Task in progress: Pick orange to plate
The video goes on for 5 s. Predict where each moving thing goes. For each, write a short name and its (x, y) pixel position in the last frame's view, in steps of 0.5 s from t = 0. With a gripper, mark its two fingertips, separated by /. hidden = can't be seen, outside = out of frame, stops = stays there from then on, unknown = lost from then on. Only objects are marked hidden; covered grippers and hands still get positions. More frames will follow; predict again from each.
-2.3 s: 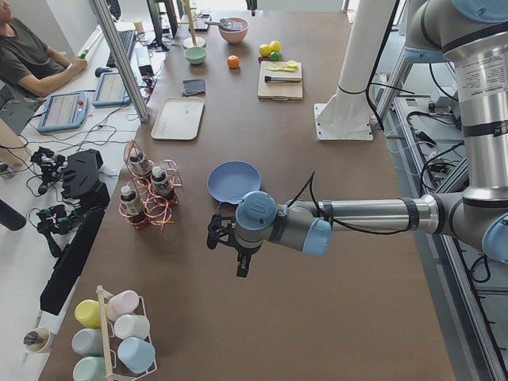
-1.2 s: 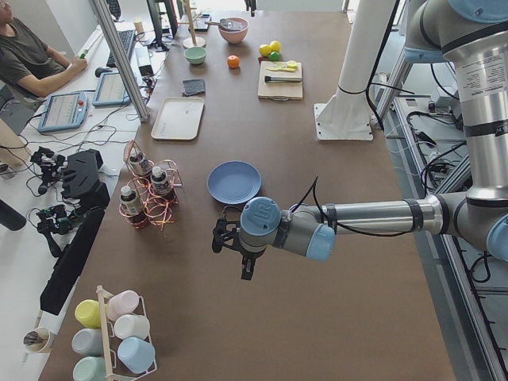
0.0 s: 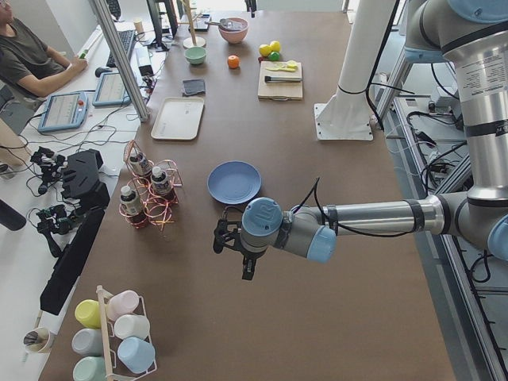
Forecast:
blue plate: (234, 182) (234, 182) (234, 182) (234, 182) (234, 182) (234, 182) (234, 182) (234, 182) (233, 169) (232, 145) (233, 123)
robot's left gripper: (247, 272)/(251, 244) (246, 274)/(251, 247) (246, 271)/(250, 243) (245, 254)/(246, 229) (235, 227)/(236, 204) (233, 212)/(235, 193) (236, 213)/(237, 195) (238, 214)/(239, 200) (237, 202)/(237, 199) (234, 169)/(234, 168) (242, 135)/(242, 134)
robot's right gripper: (253, 18)/(249, 13) (253, 18)/(249, 13) (253, 19)/(249, 14) (254, 21)/(248, 16) (254, 22)/(248, 16) (254, 22)/(249, 16) (255, 22)/(249, 16) (255, 22)/(249, 16) (254, 22)/(249, 16) (244, 22)/(240, 16) (236, 33)/(233, 28)

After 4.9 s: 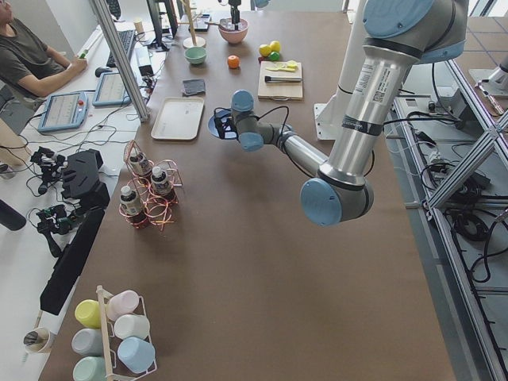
blue plate: (230, 125) (246, 114) (251, 113) (254, 113) stops
orange fruit: (233, 61) (233, 61) (233, 61) (233, 61) (233, 62) (233, 65) (241, 80) (252, 99) (258, 109) stops
robot's left gripper: (239, 139)/(239, 138) (255, 126)/(255, 126) (261, 127)/(261, 126) (262, 130)/(261, 126) (264, 135)/(258, 119) (253, 133)/(248, 117) (236, 159)/(236, 142) (228, 172)/(228, 154) (226, 170)/(226, 152) (221, 170)/(221, 151) (208, 190)/(212, 169)
robot's right gripper: (237, 31)/(234, 25) (235, 45)/(233, 39) (234, 58)/(232, 50) (235, 63)/(233, 55) (235, 65)/(233, 59) (232, 67)/(231, 62) (251, 90)/(251, 84) (259, 111)/(260, 104) (260, 115)/(260, 107) (257, 113)/(258, 104) (243, 76)/(244, 70)

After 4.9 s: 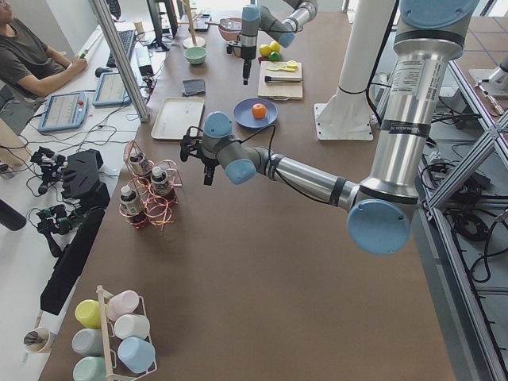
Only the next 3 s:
robot's left gripper: (208, 183)/(211, 163) (220, 232)/(225, 208) (234, 265)/(237, 238) (238, 287)/(237, 257) (238, 290)/(238, 259) (231, 286)/(232, 256) (221, 282)/(224, 252)
robot's right gripper: (245, 85)/(247, 78) (239, 44)/(238, 38) (248, 17)/(245, 11) (253, 9)/(249, 3) (254, 5)/outside stops

